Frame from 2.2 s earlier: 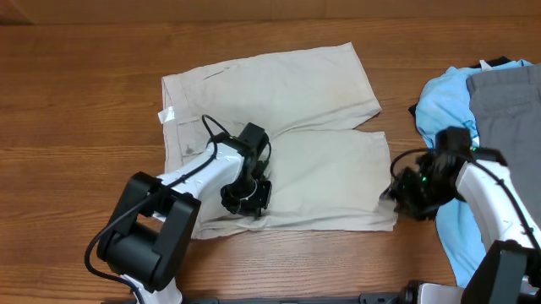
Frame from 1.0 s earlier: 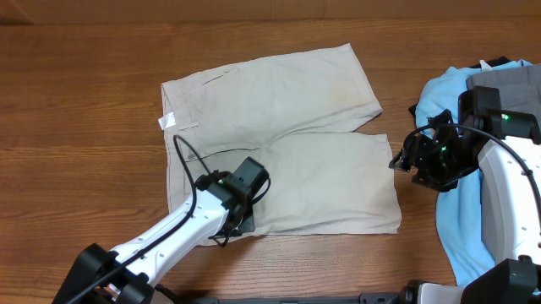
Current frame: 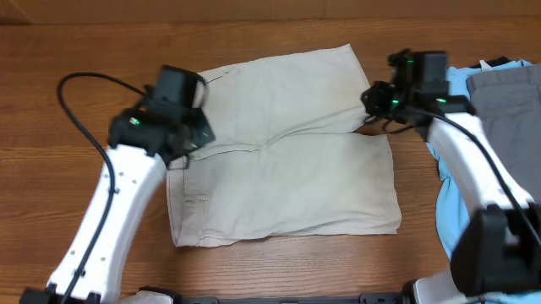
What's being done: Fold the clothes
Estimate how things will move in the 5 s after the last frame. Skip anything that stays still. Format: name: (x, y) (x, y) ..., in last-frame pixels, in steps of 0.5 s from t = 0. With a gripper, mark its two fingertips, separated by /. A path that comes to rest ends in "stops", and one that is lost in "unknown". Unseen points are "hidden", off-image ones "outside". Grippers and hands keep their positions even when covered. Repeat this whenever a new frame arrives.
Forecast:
beige shorts: (279, 149) (279, 149) (279, 149) (279, 150) (280, 151) (280, 151) (279, 150) (278, 145) (276, 139) stops
robot's left gripper: (193, 136)/(194, 136) (192, 146)/(192, 146) (193, 148)/(193, 148) (193, 147)/(193, 147) (179, 141)/(180, 140) (179, 147)/(179, 147) (199, 175)/(199, 175) (195, 169)/(195, 169) (193, 141)/(193, 141) (161, 139)/(176, 134) (150, 191)/(182, 178)
robot's right gripper: (361, 97)/(366, 98) (354, 93)/(357, 94) (355, 111)/(357, 111) (366, 123)/(367, 124) (375, 99)/(388, 103) (398, 84)/(438, 102) stops

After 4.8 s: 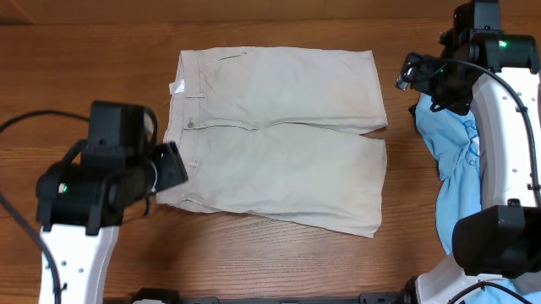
robot's left gripper: (152, 174)/(181, 163) (157, 199)/(187, 187) (158, 201)/(190, 189) (155, 204)/(193, 189) (156, 208)/(196, 192) (157, 208)/(197, 192) (155, 206)/(189, 184) (160, 213)/(182, 185) (173, 205)/(174, 203) (168, 211)/(168, 211) (156, 206)/(156, 206)
robot's right gripper: (397, 84)/(438, 102) (396, 98)/(428, 113) (394, 140)/(397, 141) (372, 201)/(388, 212) (352, 219)/(374, 238) (353, 223)/(367, 240) (355, 225)/(366, 237) (355, 225)/(365, 237) (358, 229)/(363, 234) (369, 237)/(369, 238) (386, 211)/(386, 211)

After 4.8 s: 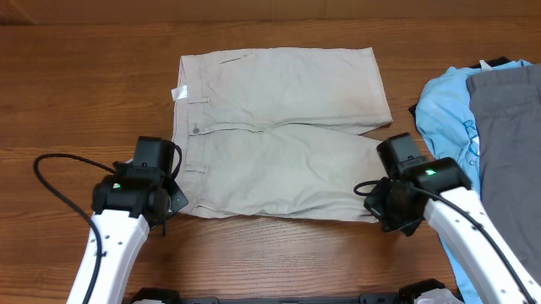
beige shorts: (281, 135) (283, 135) (284, 134) (284, 135) (285, 138) (281, 134) (275, 125) (268, 119) (260, 120) (255, 120) (255, 120)
robot's left gripper: (161, 208)/(161, 208) (155, 204)/(169, 195) (183, 240)/(208, 214) (194, 227)/(208, 206) (204, 219)/(204, 219) (183, 223)/(183, 223) (168, 166)/(169, 165) (156, 139)/(157, 138) (150, 120)/(150, 120) (134, 113)/(158, 92) (163, 88)/(163, 88)
robot's right gripper: (380, 217)/(380, 217) (391, 205)/(391, 205) (390, 201)/(390, 201) (390, 200)/(390, 200) (396, 208)/(396, 208) (400, 202)/(400, 202) (383, 145)/(383, 145) (386, 99)/(386, 99) (365, 99)/(365, 99) (340, 68)/(365, 84) (347, 87)/(348, 87)

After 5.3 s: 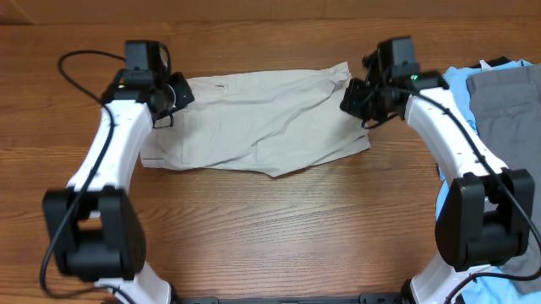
beige shorts: (255, 120) (255, 120) (260, 125) (278, 135) (286, 139) stops
robot's left gripper: (182, 96)/(182, 96) (190, 100)/(190, 100) (193, 98)/(193, 98) (199, 92)/(199, 92) (187, 112)/(187, 112) (193, 108)/(193, 108) (195, 115)/(196, 115) (199, 106)/(199, 106) (195, 100)/(195, 100) (191, 98)/(191, 98) (187, 93)/(187, 93)
robot's right gripper: (342, 107)/(342, 107) (347, 145)/(347, 145) (361, 168)/(361, 168) (379, 187)/(379, 187) (353, 126)/(353, 126) (296, 126)/(296, 126) (293, 106)/(293, 106) (293, 93)/(297, 94) (358, 88)/(360, 89) (378, 115)/(379, 115) (374, 112)/(378, 113)

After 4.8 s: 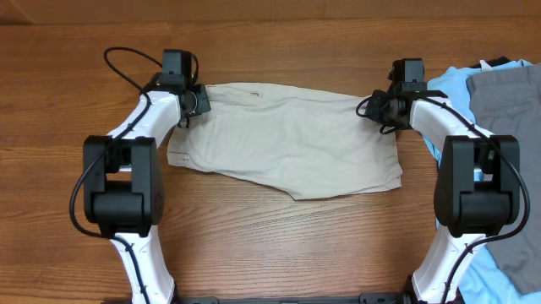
robot's left gripper: (194, 103)/(194, 103) (186, 84)/(190, 83) (137, 94)/(172, 86) (166, 128)/(201, 121) (163, 125)/(202, 116) (166, 128)/(202, 119) (192, 138)/(201, 135) (200, 132)/(201, 132) (205, 101)/(206, 101) (208, 95)/(209, 95) (208, 99)/(210, 98)
robot's right gripper: (375, 112)/(376, 113) (372, 111)/(381, 115) (363, 106)/(379, 113) (303, 142)/(303, 142) (287, 165)/(287, 165) (283, 167)/(283, 167) (283, 168)/(283, 168) (283, 169)/(283, 169) (293, 156)/(293, 156) (284, 137)/(284, 137) (261, 162)/(261, 162)

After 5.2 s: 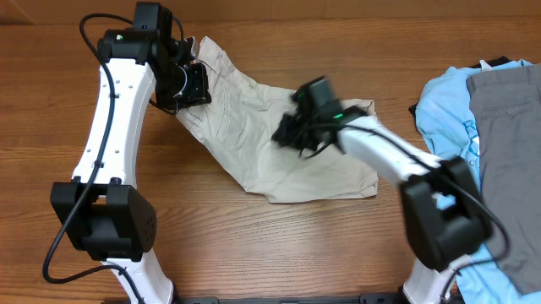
beige shorts: (277, 135) (277, 135) (277, 136) (277, 136) (277, 136) (285, 139) (297, 141) (309, 144) (313, 146) (317, 148) (321, 150)
robot's left gripper: (206, 100)/(208, 99) (208, 100)/(209, 100) (206, 102)/(207, 102) (206, 103)/(207, 103) (211, 103)/(212, 102) (208, 99)/(210, 98) (226, 104)/(228, 103) (282, 107)/(283, 107) (305, 115)/(307, 115) (322, 128)/(326, 129) (333, 134)/(336, 134)
robot's right gripper: (275, 138)/(275, 138) (280, 123)/(280, 123) (265, 141)/(265, 141) (281, 111)/(281, 111) (261, 120)/(261, 120) (314, 103)/(315, 103) (389, 149)/(389, 149) (377, 178)/(377, 178) (374, 185)/(374, 185) stops

